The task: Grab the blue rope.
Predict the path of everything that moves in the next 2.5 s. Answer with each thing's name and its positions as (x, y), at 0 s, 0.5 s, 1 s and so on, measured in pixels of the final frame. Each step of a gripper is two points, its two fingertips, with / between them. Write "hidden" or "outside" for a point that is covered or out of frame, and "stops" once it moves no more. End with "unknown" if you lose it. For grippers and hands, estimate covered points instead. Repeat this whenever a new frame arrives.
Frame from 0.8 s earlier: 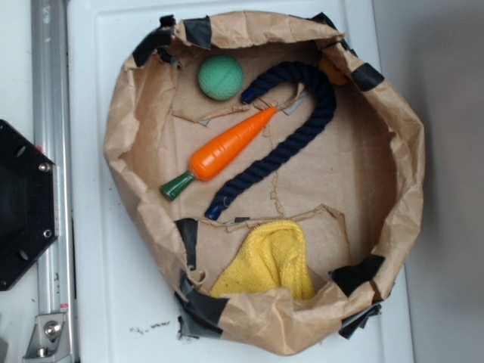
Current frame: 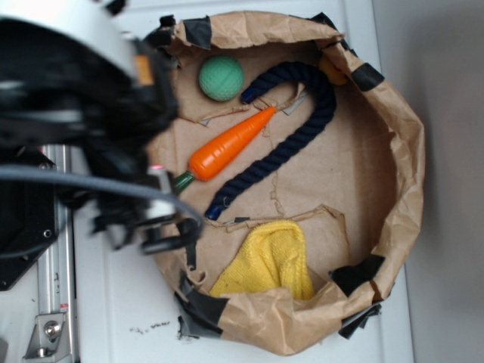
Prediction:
dark blue rope: (284, 133) (284, 134) (281, 136) (276, 129) (273, 125) (268, 130)
black robot gripper: (140, 181)/(136, 117) (243, 165)/(252, 98) (286, 136)/(301, 79) (301, 122)/(320, 74) (307, 108)/(320, 81) (299, 107)/(309, 88)

